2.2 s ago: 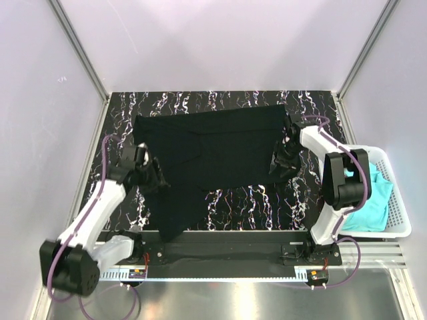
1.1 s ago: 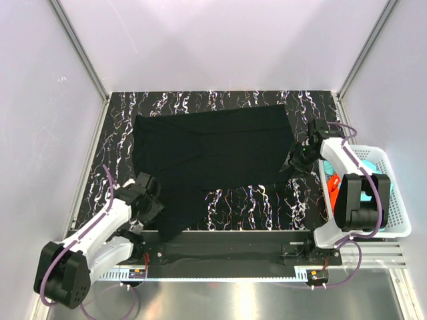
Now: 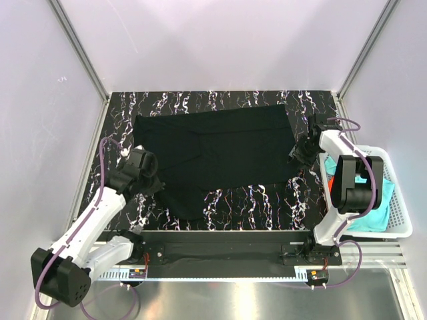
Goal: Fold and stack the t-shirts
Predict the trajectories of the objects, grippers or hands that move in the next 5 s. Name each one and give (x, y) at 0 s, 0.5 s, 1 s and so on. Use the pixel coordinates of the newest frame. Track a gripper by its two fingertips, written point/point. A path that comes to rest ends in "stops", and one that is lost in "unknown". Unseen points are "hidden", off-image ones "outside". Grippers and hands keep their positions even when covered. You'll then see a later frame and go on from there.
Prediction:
left gripper: (161, 191)/(165, 185) (162, 183)/(165, 178) (162, 176)/(165, 172) (161, 173)/(164, 169) (161, 173)/(164, 169) (161, 174)/(164, 171) (161, 175)/(164, 171) (161, 175)/(164, 171) (159, 178)/(163, 175) (156, 185)/(160, 181) (149, 172)/(153, 168)
right gripper: (289, 160)/(294, 166) (284, 165)/(288, 169) (274, 154)/(278, 160) (278, 146)/(282, 151) (272, 142)/(275, 146) (265, 141)/(269, 145) (262, 143)/(266, 147) (262, 142)/(266, 146) (265, 142)/(269, 146) (271, 142)/(275, 145) (290, 141)/(294, 146)

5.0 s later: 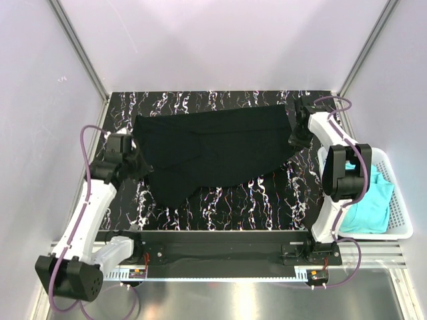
black t-shirt: (207, 151) (211, 140) (213, 137) stops
left gripper: (149, 173)/(153, 169) (142, 148)/(145, 143) (140, 136)/(143, 132) (141, 132)/(144, 129) (143, 131)/(146, 128) (144, 132)/(147, 129) (141, 133)/(148, 126) (140, 136)/(150, 128) (142, 140)/(152, 132) (143, 144)/(154, 136) (142, 145)/(153, 138)
right gripper: (290, 142)/(294, 147) (294, 130)/(297, 134) (293, 124)/(296, 127) (291, 122)/(294, 126) (289, 120)/(293, 124) (287, 120)/(291, 124) (288, 115)/(296, 123) (263, 122)/(271, 130) (228, 133)/(237, 139) (194, 143)/(202, 148) (190, 144)/(196, 147)

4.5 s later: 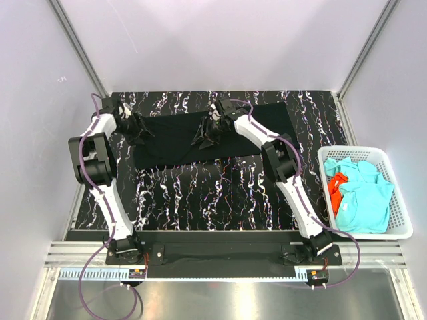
left gripper: (143, 144)/(154, 136) (142, 145)/(153, 138) (141, 147)/(153, 139) (144, 143)/(151, 138) (147, 137)/(150, 135) (148, 132)/(151, 130) (143, 136)/(148, 132) (129, 145)/(142, 134) (135, 161)/(145, 151) (139, 164)/(143, 161) (134, 161)/(138, 157)
right gripper: (191, 144)/(199, 149) (190, 144)/(196, 147) (189, 140)/(192, 142) (189, 138)/(192, 140) (190, 135)/(193, 137) (194, 132)/(196, 133) (197, 131)/(200, 134) (203, 130)/(207, 134) (229, 127)/(234, 130) (253, 138)/(256, 140) (255, 139)/(259, 141)

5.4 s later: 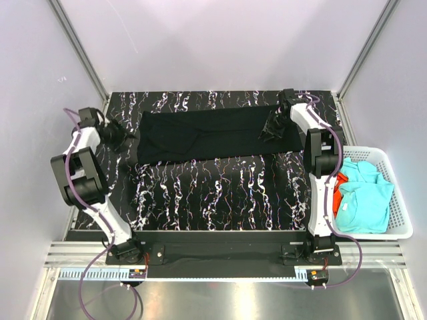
left gripper: (125, 148)/(136, 137) (141, 139)/(150, 130) (147, 137)/(154, 129) (150, 136)/(153, 133) (151, 136)/(153, 134) (149, 137)/(153, 134) (147, 141)/(155, 132) (154, 142)/(160, 137) (156, 140)/(159, 138) (148, 136)/(153, 133) (141, 135)/(151, 130)
right gripper: (259, 138)/(264, 141) (209, 137)/(215, 142) (191, 144)/(196, 148) (187, 146)/(190, 149) (186, 148)/(189, 149) (189, 147)/(191, 148) (193, 138)/(196, 139) (192, 136)/(195, 138) (192, 139)/(195, 140) stops

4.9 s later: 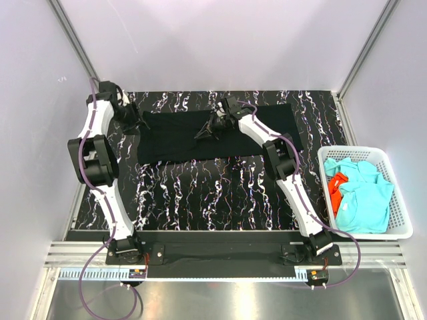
left gripper: (139, 134)/(149, 129) (152, 143)/(160, 137) (152, 147)/(161, 141) (153, 151)/(161, 145) (154, 150)/(161, 146) (156, 148)/(161, 144) (158, 145)/(161, 143) (158, 125)/(161, 123) (160, 122)/(163, 120) (155, 124)/(157, 123) (152, 128)/(155, 126)
right gripper: (194, 138)/(197, 139) (196, 142)/(200, 145) (195, 141)/(201, 144) (195, 140)/(201, 144) (195, 140)/(200, 143) (195, 140)/(199, 143) (195, 141)/(198, 142) (193, 130)/(195, 132) (197, 127)/(199, 128) (195, 130)/(198, 131) (192, 133)/(194, 134)

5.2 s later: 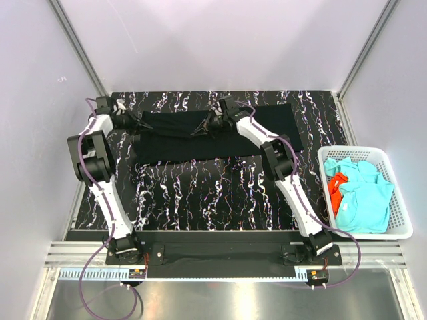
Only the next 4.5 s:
black t-shirt: (218, 134) (218, 134) (218, 134) (219, 135) (219, 135) (219, 135) (219, 136) (219, 138) (220, 146) (223, 169)
left gripper: (151, 130)/(153, 128) (148, 137)/(151, 134) (147, 140)/(150, 136) (154, 130)/(159, 126) (161, 129)/(164, 127) (160, 134)/(163, 132) (163, 136)/(169, 133) (165, 138)/(175, 134) (169, 137)/(180, 132) (179, 131)/(187, 126)
right gripper: (191, 135)/(193, 136) (191, 141)/(194, 143) (188, 144)/(193, 147) (186, 124)/(199, 133) (191, 136)/(193, 137) (196, 143)/(198, 144) (216, 147)/(226, 148) (237, 150)/(255, 152) (243, 166)/(267, 168) (210, 201)/(234, 206)

